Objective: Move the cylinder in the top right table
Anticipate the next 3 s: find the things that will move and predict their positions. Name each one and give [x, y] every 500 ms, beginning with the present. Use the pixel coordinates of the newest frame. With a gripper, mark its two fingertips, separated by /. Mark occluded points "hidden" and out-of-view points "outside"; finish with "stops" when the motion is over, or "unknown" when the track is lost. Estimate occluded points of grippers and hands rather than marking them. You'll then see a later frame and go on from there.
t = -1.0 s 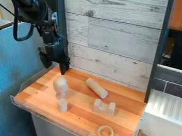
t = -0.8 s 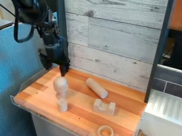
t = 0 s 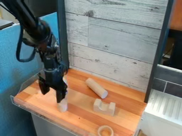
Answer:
short wooden cylinder: [63, 105] [63, 105] [63, 105] [64, 105] [64, 105] [79, 93] [97, 83]
black robot gripper: [44, 94]/[59, 103] [53, 97]/[68, 106] [57, 98]/[70, 105] [58, 100]/[68, 107] [58, 103]/[67, 108] [72, 89]/[80, 95] [91, 78]/[97, 84]

